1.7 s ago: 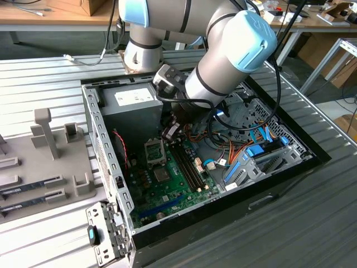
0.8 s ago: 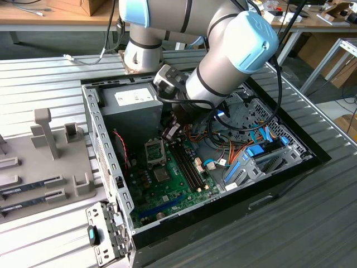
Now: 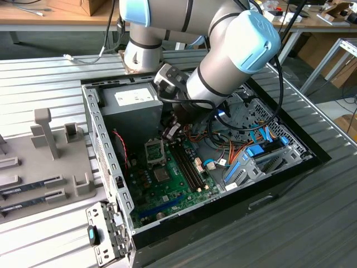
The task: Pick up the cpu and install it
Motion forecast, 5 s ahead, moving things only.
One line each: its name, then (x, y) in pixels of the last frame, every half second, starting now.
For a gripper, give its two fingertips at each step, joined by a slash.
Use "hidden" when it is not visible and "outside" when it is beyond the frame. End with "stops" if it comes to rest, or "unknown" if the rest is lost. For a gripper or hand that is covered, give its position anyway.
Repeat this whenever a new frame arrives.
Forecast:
metal CPU socket load plate: (155, 152) (155, 153) (156, 154) (156, 154) (157, 155) (157, 156) (157, 158) (158, 161) (160, 173) stops
gripper: (163, 135)/(163, 135) (164, 137)/(164, 138) (165, 140)/(165, 140) (166, 141)/(166, 141) (167, 143)/(167, 143) (168, 146)/(168, 146) (169, 148)/(169, 148) (170, 150)/(170, 150) (171, 152)/(171, 152) (171, 152)/(171, 152) (177, 150)/(177, 150)

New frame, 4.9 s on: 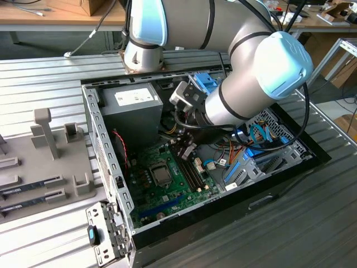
gripper: (175, 151)/(175, 151) (174, 142)/(174, 142) (171, 137)/(171, 137) (172, 141)/(172, 141) (170, 141)/(170, 141) (167, 141)/(167, 141) (167, 142)/(166, 142) (167, 144)/(167, 144) stops

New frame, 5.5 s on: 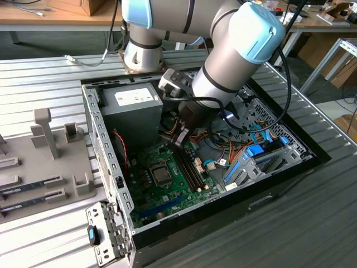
thin metal socket lever: (167, 154) (167, 155) (168, 156) (169, 158) (169, 159) (170, 160) (170, 161) (170, 162) (170, 163) (170, 165) (170, 167)
gripper: (170, 146)/(170, 146) (172, 149)/(172, 149) (173, 152)/(173, 152) (173, 153)/(173, 153) (173, 154)/(173, 154) (173, 158)/(173, 158) (174, 161)/(174, 161) (174, 163)/(174, 163) (173, 165)/(174, 166) (174, 173)/(175, 173) (174, 174)/(174, 175)

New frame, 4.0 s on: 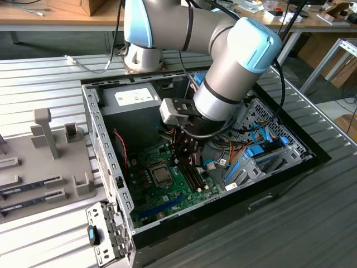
metal CPU socket load plate: (161, 175) (161, 175) (161, 175) (161, 175) (161, 175) (161, 175) (161, 175) (161, 175) (161, 175) (161, 175) (159, 168)
thin metal socket lever: (170, 163) (170, 165) (170, 167) (170, 170) (170, 172) (171, 172) (171, 172) (171, 172) (172, 171) (172, 171) (169, 164)
gripper: (173, 165)/(174, 166) (174, 173)/(175, 173) (174, 174)/(174, 175) (175, 178)/(175, 178) (177, 181)/(177, 181) (179, 181)/(179, 181) (182, 180)/(182, 181) stops

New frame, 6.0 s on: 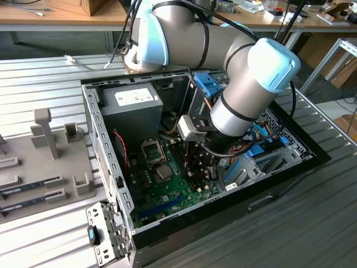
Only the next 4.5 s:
gripper: (186, 175)/(186, 176) (187, 173)/(187, 173) (185, 171)/(185, 171) (180, 169)/(180, 169) (178, 168)/(178, 168) (178, 170)/(178, 170) (177, 170)/(178, 170) (172, 169)/(172, 169) (168, 164)/(168, 164) (169, 166)/(169, 166)

